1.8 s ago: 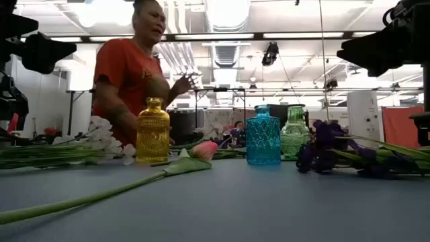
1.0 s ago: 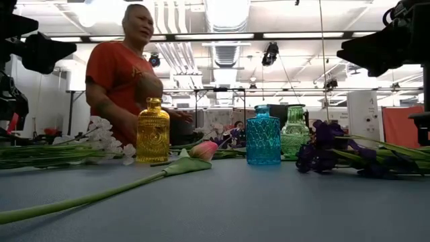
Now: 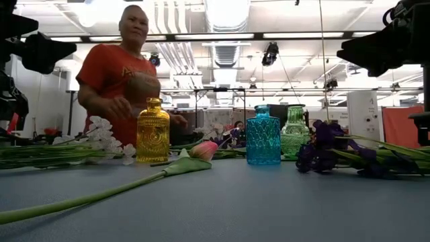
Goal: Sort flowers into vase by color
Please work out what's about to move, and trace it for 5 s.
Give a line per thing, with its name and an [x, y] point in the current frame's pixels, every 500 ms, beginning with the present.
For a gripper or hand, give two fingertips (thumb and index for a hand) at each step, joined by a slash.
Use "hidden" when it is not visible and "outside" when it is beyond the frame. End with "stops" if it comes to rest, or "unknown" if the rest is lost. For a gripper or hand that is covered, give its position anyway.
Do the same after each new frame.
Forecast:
hand on the left: [132, 111]/[130, 116] [122, 120]/[124, 127] [122, 112]/[112, 105] [118, 101]/[106, 90] [114, 90]/[100, 74] [115, 82]/[101, 64] [134, 85]/[125, 77] [153, 88]/[149, 90] [164, 93]/[165, 103] [166, 102]/[170, 110] [168, 85]/[175, 89]
hand on the right: [179, 117]/[187, 122] [175, 126]/[191, 130] [185, 116]/[209, 120] [194, 100]/[214, 108] [203, 85]/[220, 96] [207, 73]/[220, 87] [195, 78]/[202, 91] [183, 84]/[184, 95] [169, 91]/[168, 100] [165, 100]/[171, 107] [187, 85]/[197, 89]
robot's left gripper: [73, 46]/[35, 26] [73, 46]/[36, 26] [73, 46]/[35, 26] [73, 46]/[36, 26] [73, 26]/outside [75, 1]/outside [79, 8]/outside [82, 16]/outside [89, 20]/outside [105, 12]/outside [120, 94]/[124, 76]
robot's right gripper: [343, 52]/[338, 57] [343, 52]/[338, 57] [343, 52]/[338, 57] [343, 52]/[338, 57] [343, 51]/[338, 58] [341, 43]/[338, 57] [340, 25]/[334, 42] [331, 36]/[330, 48] [325, 39]/[329, 51] [336, 62]/[345, 70] [340, 79]/[349, 84]

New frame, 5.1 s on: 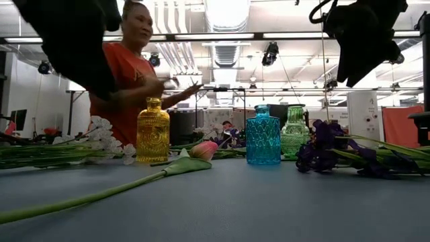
pink tulip: hidden hidden hidden hidden hidden hidden [355, 139] [351, 112] [357, 79] [363, 45] [334, 27]
hand on the left: [168, 81]/[176, 83] [183, 62]/[184, 49] [193, 51]/[190, 28] [195, 51]/[194, 29] [197, 51]/[197, 29] [199, 51]/[200, 30] [199, 54]/[201, 33] [197, 53]/[201, 34] [197, 55]/[202, 38] [196, 58]/[202, 41] [194, 60]/[200, 50]
hand on the right: [193, 81]/[203, 84] [210, 69]/[217, 72] [221, 62]/[227, 64] [223, 61]/[230, 64] [225, 60]/[233, 63] [226, 60]/[235, 63] [227, 62]/[235, 63] [226, 64]/[233, 65] [216, 66]/[224, 66] [206, 68]/[215, 67] [193, 71]/[202, 69]
robot's left gripper: [108, 100]/[115, 94] [117, 79]/[126, 81] [129, 71]/[130, 72] [157, 54]/[154, 52] [164, 52]/[168, 46] [166, 49]/[172, 45] [166, 49]/[171, 45] [165, 50]/[170, 45] [186, 32]/[197, 15] [189, 28]/[200, 8] [195, 27]/[192, 18]
robot's right gripper: [340, 80]/[348, 84] [344, 92]/[351, 95] [347, 119]/[355, 117] [337, 137]/[350, 133] [341, 156]/[353, 151] [339, 158]/[345, 157] [331, 147]/[334, 147] [314, 103]/[316, 104] [307, 66]/[308, 68] [314, 31]/[314, 34] outside

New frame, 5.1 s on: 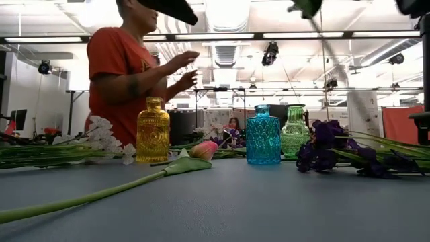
pink tulip: [318, 28] [277, 17] [277, 19] [259, 20] [257, 28] [262, 44] [262, 62] [262, 74] [264, 80] [267, 80] [273, 81]
hand on the left: [193, 61]/[199, 54] [169, 71]/[177, 79] [152, 78]/[161, 83] [158, 78]/[165, 86] [175, 77]/[182, 85] [188, 81]/[192, 89] [181, 82]/[183, 89] outside outside outside outside
hand on the right: [190, 73]/[198, 70] [167, 72]/[177, 81] [150, 77]/[160, 82] [157, 77]/[163, 83] [163, 69]/[167, 70] [163, 62]/[165, 56] outside outside outside outside outside
robot's left gripper: [195, 22]/[190, 17] outside outside outside [156, 11]/outside [156, 11]/outside [156, 11]/outside [156, 11]/outside [158, 15]/[164, 4] [164, 12]/[171, 0] [163, 14]/[170, 3]
robot's right gripper: outside outside outside outside outside outside outside [250, 10]/[255, 13] [260, 6]/[267, 16] [264, 13]/[271, 24] [280, 19]/[285, 30]

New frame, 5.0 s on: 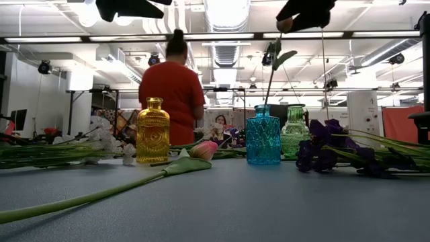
white flower bunch: [66, 148] [66, 148] [66, 148] [66, 148] [66, 148] [85, 89] [119, 6] [149, 9] [157, 17] [162, 26] [162, 40]
hand on the left: outside outside [183, 108]/[186, 113] [165, 95]/[171, 99] [150, 85]/[158, 89] [140, 85]/[147, 88] [135, 85]/[143, 88] [133, 85]/[140, 88] stops
hand on the right: outside outside outside outside [148, 84]/[156, 91] [139, 85]/[143, 90] [135, 85]/[139, 89] [133, 85]/[137, 89] stops
robot's left gripper: [163, 14]/[170, 3] [163, 15]/[169, 2] [78, 90]/[87, 71] outside outside outside outside outside [173, 33]/[173, 33] [164, 33]/[164, 33] [161, 42]/[162, 41]
robot's right gripper: [280, 19]/[285, 30] [301, 21]/[306, 32] [324, 32]/[328, 43] [319, 31]/[323, 42] [319, 32]/[323, 42] [319, 32]/[323, 42] [323, 43]/[326, 51] [325, 53]/[328, 60] [322, 52]/[324, 59] stops

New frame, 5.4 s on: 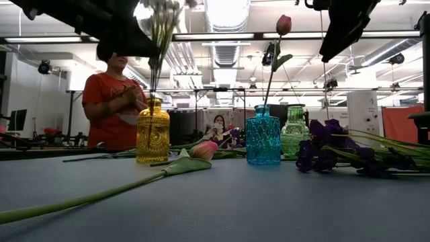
white flower bunch: [161, 50] [172, 56] [179, 59] stops
dark purple flower bunch: [363, 152] [363, 152] [363, 152] [363, 152] [363, 152] [363, 152] [362, 151] [362, 149] [344, 75] [380, 15] [322, 3]
robot's left gripper: [156, 54]/[158, 51] [144, 71]/[148, 66] [116, 92]/[122, 89] [115, 98]/[121, 96] [118, 72]/[120, 63] [123, 54]/[126, 44] [131, 46]/[134, 35] [141, 15]/[145, 3] stops
robot's right gripper: [321, 52]/[324, 59] [323, 53]/[325, 60] [337, 58]/[339, 66] [378, 94]/[379, 100] [405, 99]/[378, 110] outside/[429, 153] outside outside [412, 99]/[409, 100] outside outside

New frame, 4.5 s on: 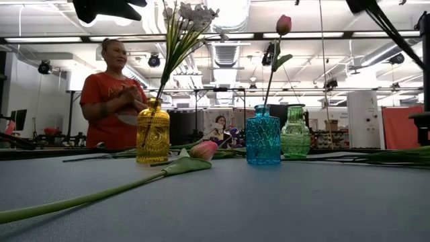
dark purple flower bunch: [380, 15] [322, 3] [311, 5] [305, 8] [303, 18] [301, 29] [300, 34] [300, 34] [300, 35] [299, 42] [297, 52]
hand on the left: [130, 85]/[137, 88] [130, 85]/[137, 88] [131, 86]/[138, 89] [132, 86]/[140, 90] [133, 87]/[140, 90] [133, 87]/[140, 90] [133, 87]/[140, 90] [132, 87]/[139, 90] [131, 87]/[139, 90] [134, 90]/[142, 93] [137, 93]/[146, 97]
hand on the right: [130, 85]/[133, 89] [130, 85]/[133, 89] [130, 86]/[134, 89] [131, 86]/[135, 90] [132, 87]/[135, 90] [132, 87]/[135, 90] [132, 87]/[135, 90] [131, 87]/[135, 90] [130, 87]/[134, 90] [134, 90]/[138, 94] [139, 93]/[144, 98]
robot's right gripper: outside outside outside outside [304, 15]/[305, 15] [297, 28]/[298, 28] [297, 28]/[298, 28] [297, 28]/[298, 28] [297, 28]/[299, 29] [293, 32]/[300, 33] [289, 39]/[299, 40]

